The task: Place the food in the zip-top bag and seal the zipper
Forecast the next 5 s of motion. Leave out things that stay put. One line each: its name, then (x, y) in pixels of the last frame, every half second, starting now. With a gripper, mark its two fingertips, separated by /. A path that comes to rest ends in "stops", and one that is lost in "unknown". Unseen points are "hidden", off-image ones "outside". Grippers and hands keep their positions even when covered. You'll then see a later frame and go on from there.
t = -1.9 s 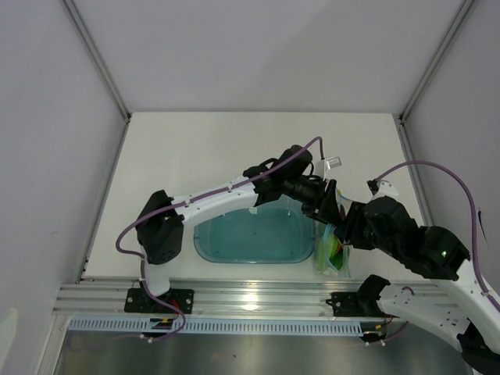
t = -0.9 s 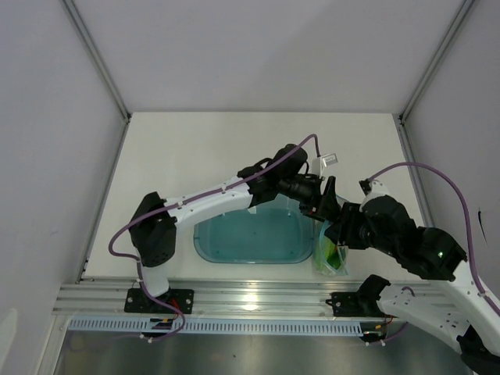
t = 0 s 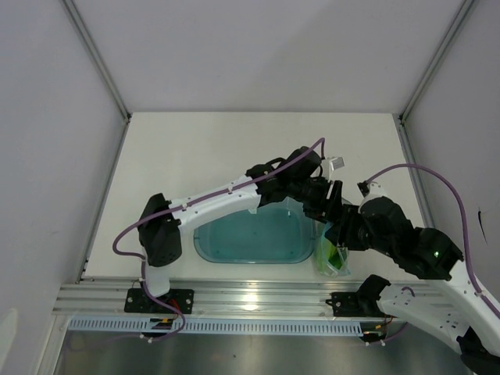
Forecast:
clear zip-top bag of toy food: (334, 238) (335, 238) (336, 238) (333, 243) (310, 264) (288, 283) (282, 287) (281, 288) (277, 290) (276, 291) (273, 292)
robot's left gripper: (335, 225)/(347, 227) (339, 229)/(343, 230) (339, 234)/(339, 234) (343, 227)/(343, 227) (308, 250)/(308, 250) (279, 272)/(279, 272) (276, 275)/(276, 275) (275, 276)/(275, 276) (269, 280)/(269, 280) stops
robot's right gripper: (326, 233)/(338, 234) (327, 233)/(339, 234) (336, 228)/(349, 230) (358, 215)/(371, 217) (348, 217)/(358, 217) (308, 235)/(315, 232) (296, 244)/(300, 238) (294, 249)/(299, 240) (293, 258)/(296, 246) (286, 243)/(289, 231) (286, 255)/(286, 246)

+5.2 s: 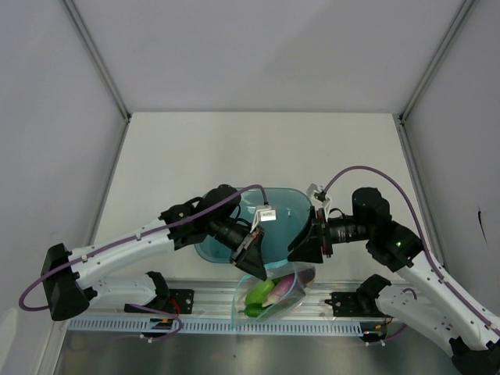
clear zip-top bag of toy food: (272, 292) (272, 291) (271, 287) (269, 285) (267, 284) (264, 284) (260, 283) (254, 278) (252, 274) (253, 278) (251, 279)
robot's left gripper: (267, 278)/(267, 278) (267, 277)/(267, 277) (263, 273)/(263, 273) (264, 271)/(264, 271) (266, 265)/(266, 265) (267, 264)/(267, 264) (266, 264)/(266, 264) (261, 255)/(266, 267) (254, 250)/(263, 264) (257, 261)/(258, 261) (255, 262)/(255, 262)
robot's right gripper: (287, 258)/(288, 249) (287, 251)/(290, 243) (293, 237)/(302, 230) (296, 238)/(302, 235) (289, 250)/(294, 249) (286, 259)/(291, 258) (278, 264)/(278, 264) (269, 253)/(269, 253) (265, 245)/(265, 245) (262, 240)/(264, 242) (281, 241)/(290, 241)

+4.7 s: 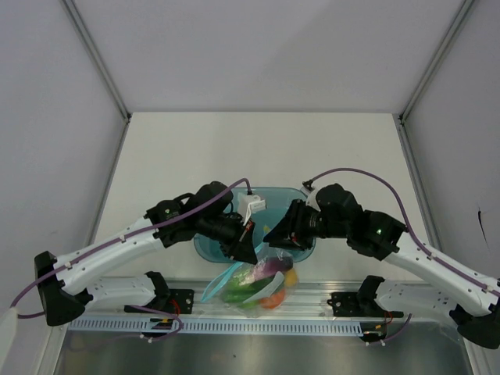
robot's left gripper: (257, 261)/(257, 261) (253, 263)/(253, 263) (251, 269)/(251, 269) (251, 271)/(251, 271) (251, 273)/(251, 273) (252, 274)/(252, 274) (254, 273)/(254, 273) (252, 257)/(255, 268) (263, 233)/(269, 245) (267, 234)/(271, 240) (268, 238)/(268, 239)
robot's right gripper: (264, 240)/(269, 243) (282, 242)/(292, 240) (279, 236)/(289, 228) (275, 252)/(275, 240) (274, 252)/(274, 239) (273, 257)/(270, 245) (266, 258)/(266, 257) (267, 258)/(267, 258) (259, 261)/(259, 261) (258, 259)/(258, 259) (257, 257)/(257, 257)

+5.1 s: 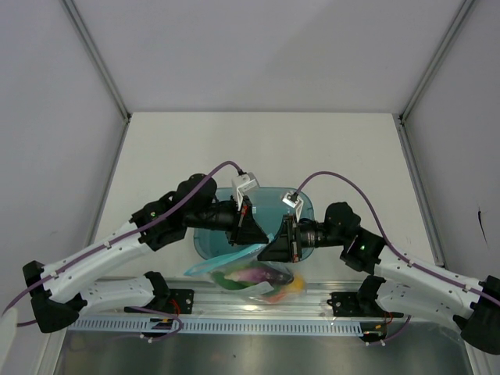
clear zip-top bag of toy food: (250, 273) (251, 272) (256, 271) (260, 271) (257, 274) (253, 276) (253, 277) (254, 276) (258, 274) (265, 271) (277, 266)
robot's left gripper: (268, 238)/(268, 238) (269, 239)/(269, 239) (270, 238)/(270, 238) (268, 238)/(268, 238) (267, 244)/(267, 244) (268, 247)/(268, 247) (267, 249)/(267, 249) (267, 250)/(267, 250) (267, 246)/(267, 246) (266, 244)/(266, 244) (254, 252)/(254, 252)
robot's right gripper: (257, 257)/(257, 257) (258, 255)/(258, 255) (262, 249)/(262, 249) (265, 246)/(265, 246) (258, 257)/(258, 257) (260, 264)/(262, 259) (265, 259)/(266, 255) (263, 262)/(263, 262) (263, 254)/(263, 254) (269, 244)/(269, 244) (279, 235)/(279, 235)

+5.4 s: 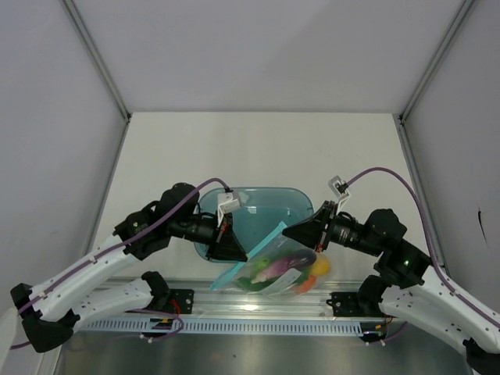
clear zip-top bag of toy food: (275, 265) (268, 266) (259, 276) (260, 277) (260, 276) (267, 268) (284, 246) (303, 223) (315, 210) (328, 193) (342, 166)
robot's left gripper: (247, 257)/(247, 257) (240, 264)/(240, 264) (241, 267)/(241, 267) (242, 266)/(242, 266) (242, 267)/(242, 267) (243, 260)/(243, 260) (249, 240)/(249, 240) (261, 214)/(261, 214) (273, 205)/(277, 207) (269, 192)/(283, 199) (255, 201)/(268, 212)
robot's right gripper: (283, 229)/(283, 229) (298, 200)/(298, 200) (281, 212)/(286, 206) (273, 253)/(273, 244) (264, 257)/(265, 253) (269, 244)/(269, 244) (290, 208)/(290, 208) (322, 180)/(322, 180) (336, 175)/(336, 175) (351, 168)/(351, 168) (364, 140)/(364, 140)

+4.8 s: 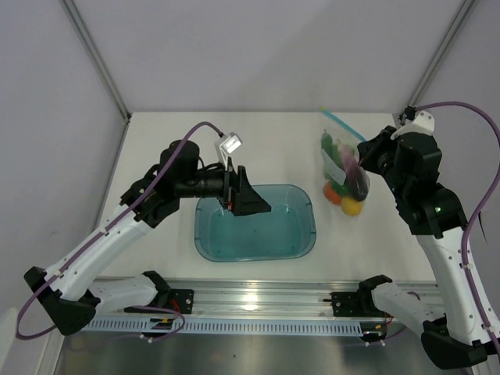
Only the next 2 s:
clear zip-top bag of toy food: (345, 166) (336, 168) (361, 189) (367, 198) (369, 198)
robot's left gripper: (257, 196)/(270, 206) (250, 211)/(262, 223) (251, 219)/(262, 230) (251, 222)/(263, 231) (241, 214)/(258, 217)
robot's right gripper: (361, 144)/(361, 144) (354, 144)/(354, 144) (394, 189)/(394, 189) (394, 179)/(411, 203) (361, 190)/(387, 206)

